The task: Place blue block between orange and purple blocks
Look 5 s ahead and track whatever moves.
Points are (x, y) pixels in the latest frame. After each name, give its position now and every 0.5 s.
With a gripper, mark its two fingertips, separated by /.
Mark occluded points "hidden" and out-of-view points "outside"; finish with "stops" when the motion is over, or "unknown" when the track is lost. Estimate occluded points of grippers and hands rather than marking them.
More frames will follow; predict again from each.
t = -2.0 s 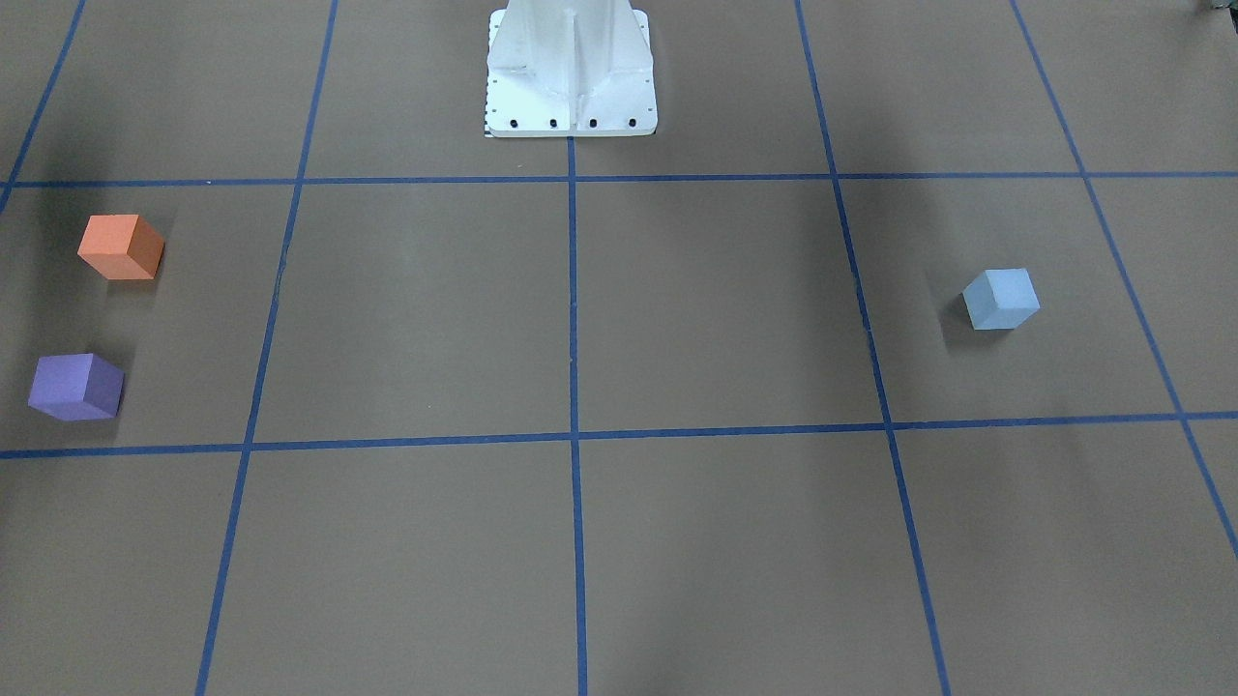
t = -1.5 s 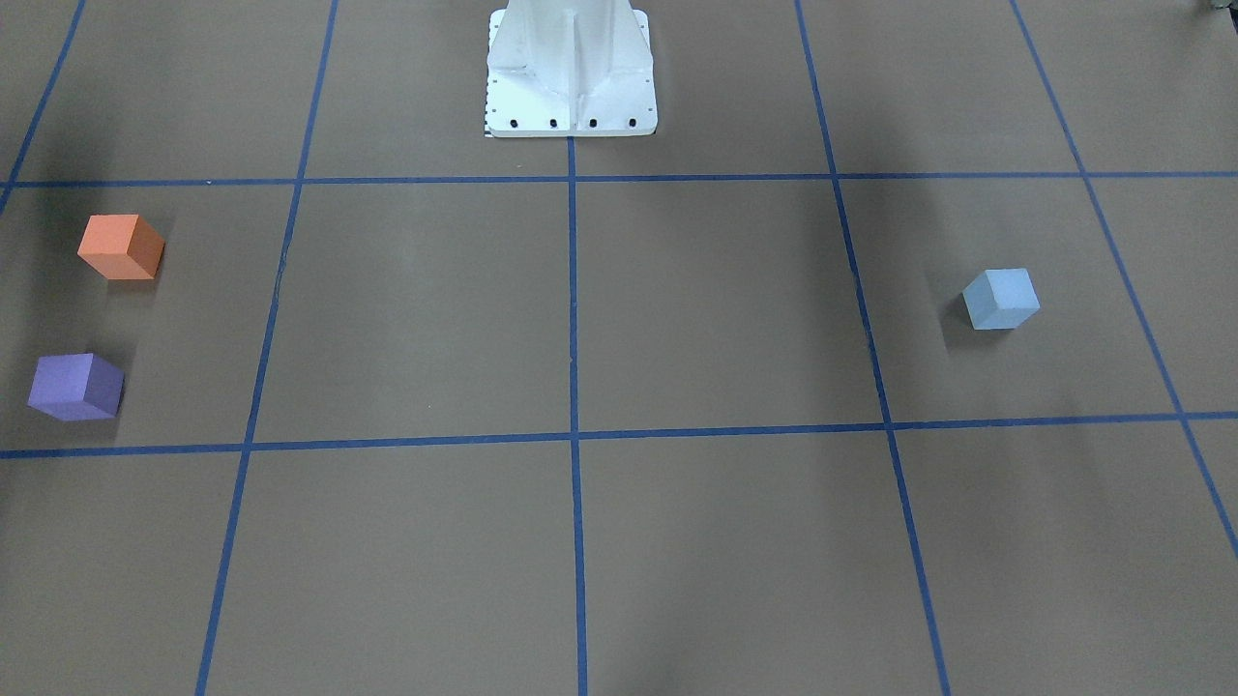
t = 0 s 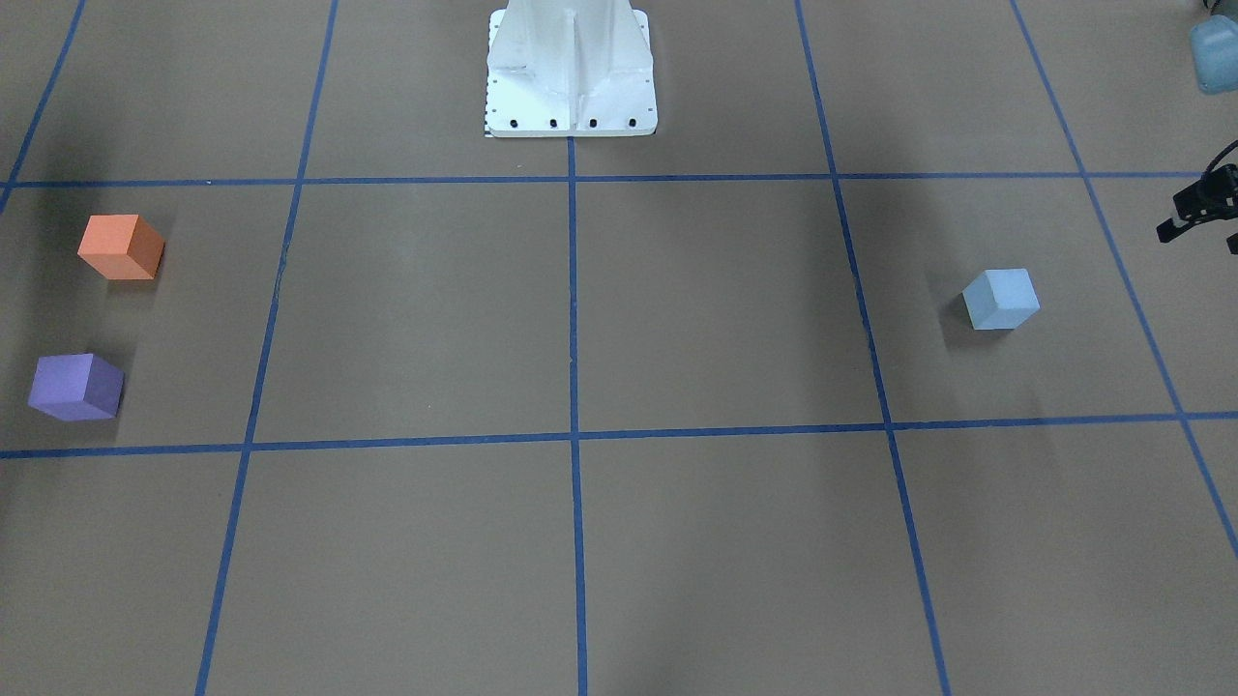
light blue block: (1000, 300) (1000, 300) (1000, 300) (1000, 300) (1000, 300) (969, 301) (881, 304) (793, 308) (662, 313) (559, 315) (511, 314)
robot's left gripper: (1187, 257)/(1122, 247) (1071, 274)/(1010, 272) (1049, 280)/(990, 283) (1036, 282)/(976, 285) (1019, 295)/(960, 296) (1016, 300)/(959, 300) (978, 303)/(942, 301) (849, 315)/(812, 310) (659, 310)/(620, 307) (558, 318)/(520, 317) (530, 310)/(491, 309)

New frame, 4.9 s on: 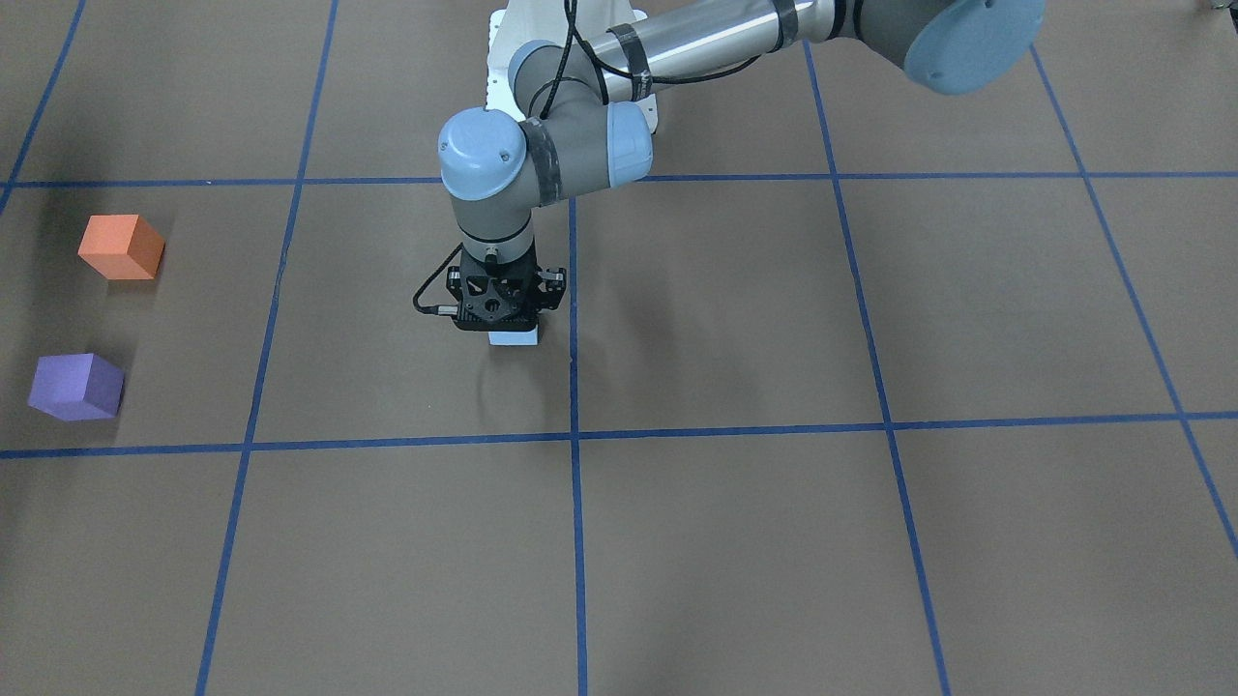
light blue block: (513, 315) (504, 307) (501, 304) (501, 304) (501, 304) (501, 304) (501, 304) (499, 305) (496, 307) (423, 304) (286, 299)
robot's left gripper: (531, 312)/(493, 310) (535, 309)/(479, 307) (540, 307)/(472, 304) (651, 286)/(580, 283) (758, 265)/(688, 264) (768, 266)/(698, 266) (768, 265)/(699, 266) (769, 264)/(700, 265) (765, 255)/(697, 257) stops
robot's right gripper: outside outside (59, 284)/outside (275, 299)/(204, 313) (458, 275)/(392, 281) (512, 269)/(448, 272) (527, 293)/(463, 295) (528, 305)/(464, 307) (522, 313)/(463, 316) (467, 328)/(425, 329) (228, 342)/(184, 343)

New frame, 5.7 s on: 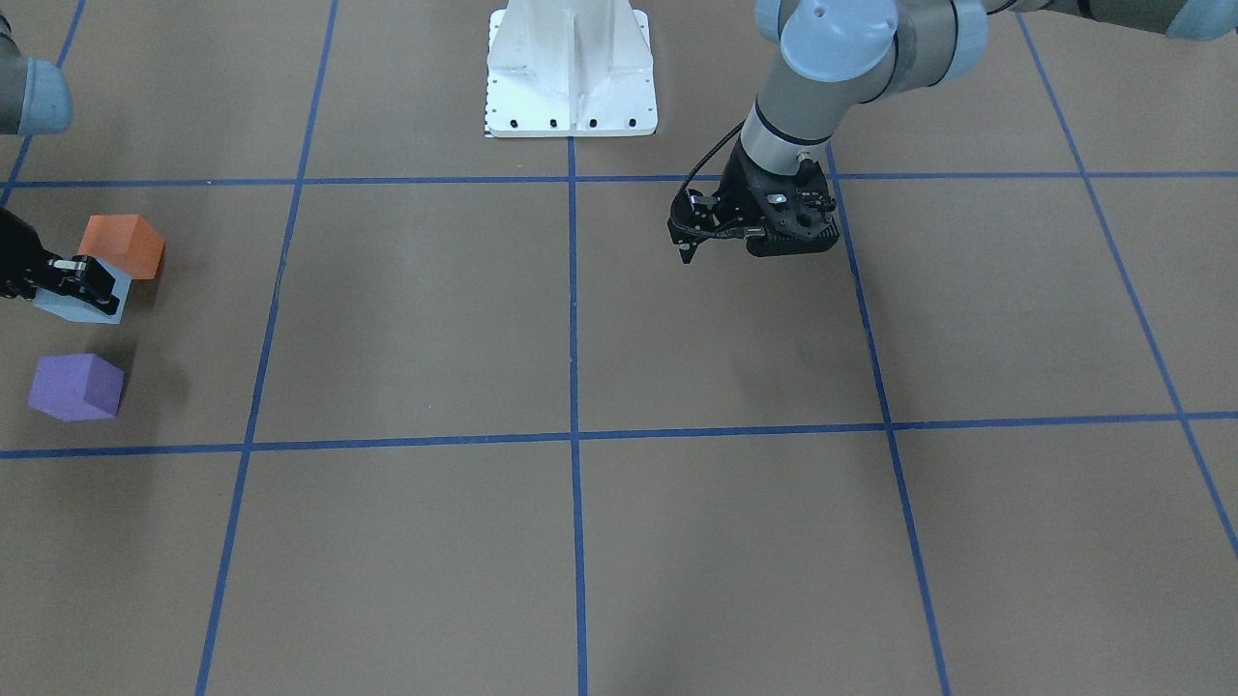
light blue block: (83, 290) (80, 295) (89, 299) (99, 304) (103, 309) stops
robot's left gripper: (757, 252)/(690, 256) (756, 252)/(689, 256) (756, 252)/(689, 256) (756, 252)/(690, 257) (756, 252)/(690, 257) (755, 251)/(689, 256) (755, 251)/(689, 256) (755, 251)/(688, 256) (754, 250)/(688, 255) (764, 245)/(696, 248) (883, 254)/(811, 250)
robot's right gripper: (110, 305)/(67, 304) (104, 309)/(61, 309) (112, 314)/(69, 313) (126, 316)/(82, 316) (130, 324)/(87, 324) (131, 328)/(88, 328) (131, 331)/(88, 331) (138, 326)/(67, 327) (122, 313)/(52, 318) (53, 307)/outside outside

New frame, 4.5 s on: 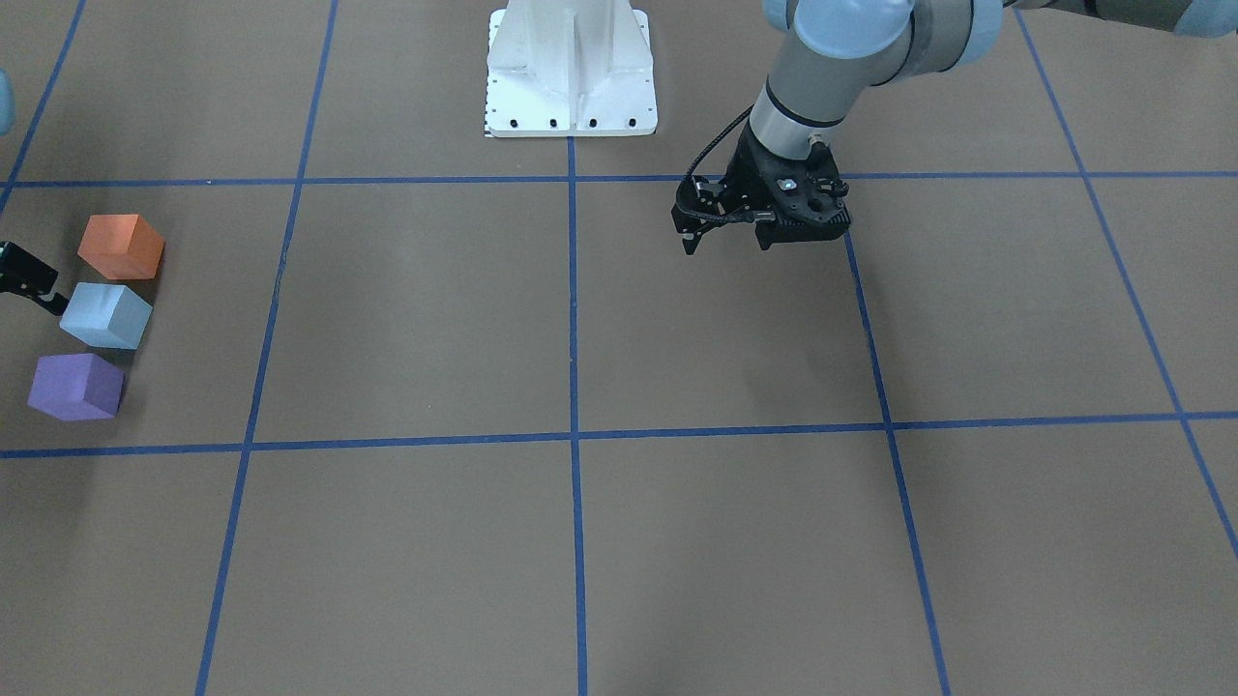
robot's left gripper: (765, 245)/(697, 248) (886, 254)/(814, 250) (1123, 257)/(1045, 241) outside/(1199, 251) outside outside outside outside outside stops
robot's right gripper: (51, 307)/outside outside outside outside outside outside outside outside outside outside outside

